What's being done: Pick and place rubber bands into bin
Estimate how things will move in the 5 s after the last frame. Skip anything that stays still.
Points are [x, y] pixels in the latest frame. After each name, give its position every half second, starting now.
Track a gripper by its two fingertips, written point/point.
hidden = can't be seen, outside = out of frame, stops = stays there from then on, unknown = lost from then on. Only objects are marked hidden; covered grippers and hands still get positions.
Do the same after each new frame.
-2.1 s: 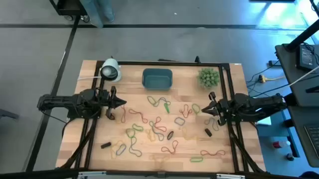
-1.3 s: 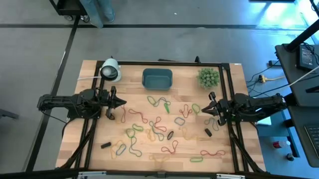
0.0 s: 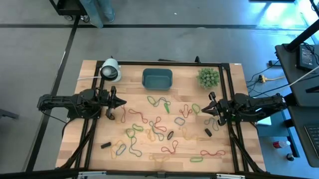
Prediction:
robot's right gripper: [202, 112]/[202, 111] [202, 112]/[202, 111] [202, 112]/[202, 111] [198, 107]/[198, 107] [190, 102]/[190, 102] [188, 108]/[189, 106] [190, 114]/[190, 111] [190, 112]/[190, 112] [185, 110]/[185, 110] [189, 109]/[190, 108] [188, 108]/[189, 106]

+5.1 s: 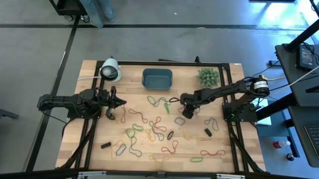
red rubber band: [186, 111] hidden hidden hidden hidden hidden hidden [159, 84] stops
robot's right gripper: [188, 108]/[189, 106] [187, 107]/[188, 107] [186, 103]/[186, 103] [176, 84]/[176, 84] [163, 76]/[163, 76] [158, 82]/[158, 81] [158, 83]/[160, 80] [160, 79]/[160, 79] [172, 89]/[172, 89] [182, 105]/[182, 104] [185, 107]/[185, 106]

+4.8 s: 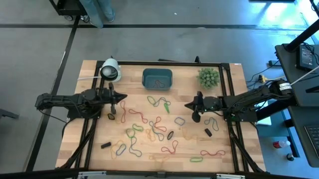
robot's left gripper: [128, 96]/[128, 96] [128, 103]/[128, 103] [125, 112]/[125, 112] [115, 114]/[115, 115] [111, 114]/[113, 117] [110, 113]/[111, 116] [113, 118]/[113, 118] [111, 117]/[112, 117] [113, 118]/[114, 121] [111, 119]/[111, 119] [112, 117]/[112, 117]

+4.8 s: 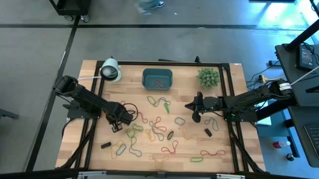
robot's left gripper: [111, 119]/[111, 119] [121, 109]/[121, 109] [140, 95]/[140, 95] [158, 81]/[158, 81] [159, 82]/[159, 83] [157, 80]/[158, 83] [151, 82]/[151, 82] [138, 98]/[138, 98] [132, 103]/[132, 103] [132, 103]/[132, 103] [135, 102]/[135, 102]
robot's right gripper: [185, 107]/[185, 106] [185, 107]/[185, 106] [185, 107]/[185, 106] [185, 107]/[185, 106] [185, 107]/[185, 106] [185, 107]/[185, 106] [185, 107]/[185, 106] [185, 108]/[185, 107] [207, 115]/[207, 115] [214, 121]/[215, 119] [215, 121]/[216, 119]

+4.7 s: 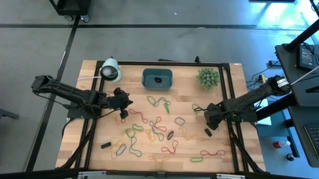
blue rubber band: [212, 123] hidden hidden hidden hidden hidden hidden [156, 84] stops
robot's left gripper: [133, 102]/[133, 102] [136, 102]/[136, 103] [139, 104]/[139, 104] [140, 105]/[140, 105] [141, 105]/[141, 105] [140, 105]/[140, 105] [140, 105]/[140, 105] [140, 105]/[140, 105] [140, 105]/[140, 105] [140, 105]/[140, 105] [138, 105]/[139, 109]
robot's right gripper: [215, 121]/[217, 118] [212, 120]/[213, 120] [211, 115]/[211, 115] [197, 96]/[197, 96] [170, 75]/[170, 75] [158, 76]/[158, 76] [157, 80]/[158, 79] [158, 78]/[159, 76] [176, 92]/[176, 92] [184, 108]/[184, 108] [186, 109]/[186, 109]

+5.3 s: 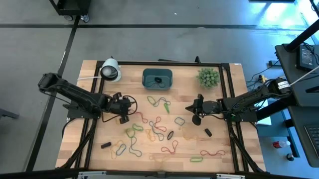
yellow rubber band: [113, 118] [113, 118] hidden hidden hidden hidden [151, 96] [155, 90] [158, 85] stops
robot's left gripper: [128, 107]/[129, 111] [114, 112]/[116, 115] [110, 112]/[112, 115] [111, 114]/[111, 114] [114, 115]/[114, 115] [131, 108]/[131, 108] [156, 79]/[156, 80] [158, 78]/[158, 78] [155, 82]/[156, 84] [152, 84]/[153, 87] [139, 97]/[139, 97]

